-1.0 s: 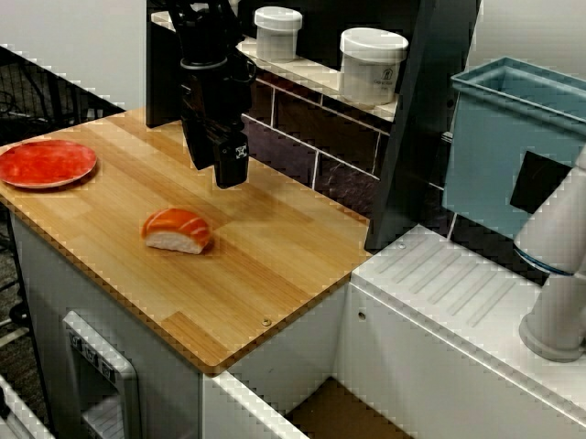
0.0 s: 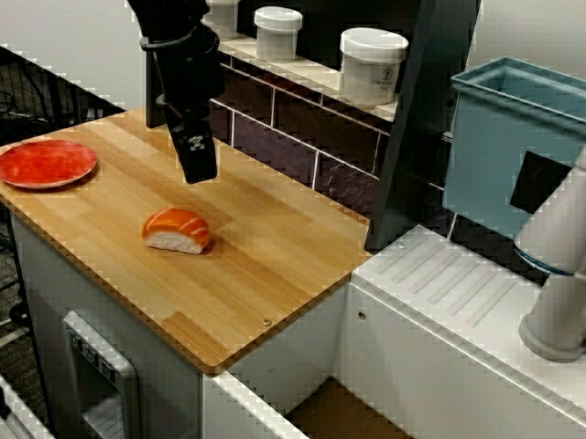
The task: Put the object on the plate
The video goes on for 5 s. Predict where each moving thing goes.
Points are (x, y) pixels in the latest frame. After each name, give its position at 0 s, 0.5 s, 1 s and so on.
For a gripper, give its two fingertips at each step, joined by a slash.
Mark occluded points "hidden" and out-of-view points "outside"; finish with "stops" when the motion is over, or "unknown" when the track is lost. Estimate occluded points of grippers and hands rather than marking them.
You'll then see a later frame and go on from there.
salmon sushi piece: (177, 230) (176, 230) (176, 230) (173, 188) (161, 123) (92, 97) (57, 96) (38, 115) (46, 125) (42, 151) (40, 160)
black robot gripper: (201, 179)/(187, 155) (183, 221)/(175, 192) (171, 254)/(170, 222) (173, 210)/(168, 184) (168, 144)/(156, 122) (101, 114)/(84, 95) (66, 111)/(49, 94) (46, 132)/(31, 113) (53, 143)/(38, 123) (50, 165)/(33, 144) (54, 165)/(27, 139)

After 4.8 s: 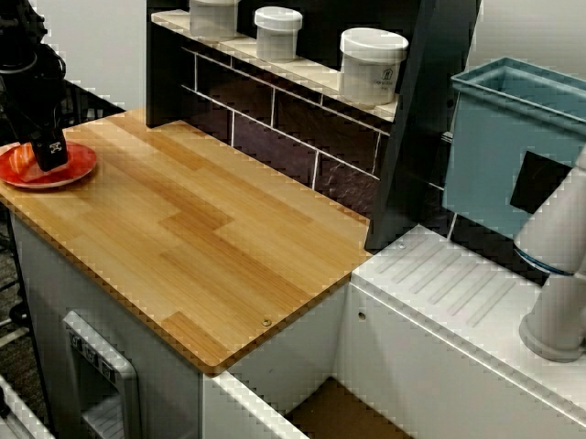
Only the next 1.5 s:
black robot gripper: (54, 167)/(27, 141) (55, 161)/(27, 136) (57, 150)/(29, 128) (56, 150)/(28, 128)

